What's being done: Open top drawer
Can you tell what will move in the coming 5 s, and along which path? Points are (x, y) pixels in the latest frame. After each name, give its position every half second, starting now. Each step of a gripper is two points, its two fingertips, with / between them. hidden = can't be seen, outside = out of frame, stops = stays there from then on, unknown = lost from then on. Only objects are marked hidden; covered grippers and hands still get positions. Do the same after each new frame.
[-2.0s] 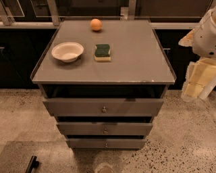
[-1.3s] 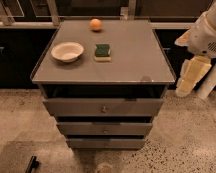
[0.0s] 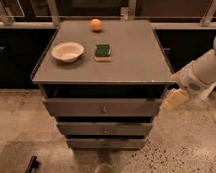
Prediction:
robot gripper: (169, 78)/(162, 108) (165, 88)/(162, 100) (163, 93)/(162, 97) (162, 102)/(161, 106) (159, 126)/(157, 132) (159, 128)/(157, 133) (155, 125)/(154, 129) (146, 114)/(145, 116) (141, 104)/(140, 107) (141, 103)/(140, 105) (140, 101)/(139, 103)

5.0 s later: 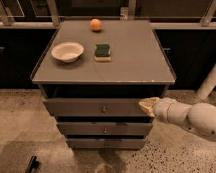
robot gripper: (140, 101)/(139, 103) (138, 95)/(136, 97) (134, 90)/(133, 92) (133, 90)/(132, 92) (133, 90)/(132, 92) (133, 91)/(132, 93) (133, 91)/(132, 93) (136, 91)/(135, 93) (143, 90)/(142, 92) (141, 92)/(140, 94) (140, 93)/(139, 95)

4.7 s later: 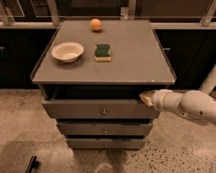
gray wooden drawer: (103, 102) (103, 102) (103, 102) (103, 103) (103, 104) (103, 105) (103, 107) (103, 109) (103, 110) (103, 111) (103, 113)
robot gripper: (141, 93)/(139, 95) (140, 92)/(139, 94) (139, 92)/(138, 94) (135, 92)/(134, 94) (135, 93)/(134, 96) (134, 96)/(133, 98) (133, 98)/(132, 100) (132, 100)/(131, 102) (131, 102)/(130, 104) (129, 105)/(128, 107) (128, 107)/(127, 109)

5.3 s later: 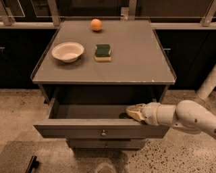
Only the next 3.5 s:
gray wooden drawer: (103, 113) (103, 114) (103, 116) (102, 119) (102, 121) stops
robot gripper: (127, 108)/(127, 110) (126, 110)/(125, 113) (126, 115)/(125, 117) (126, 118)/(124, 121) (124, 122)/(123, 125) (122, 126)/(121, 129) (122, 127)/(121, 130) (138, 109)/(120, 135)

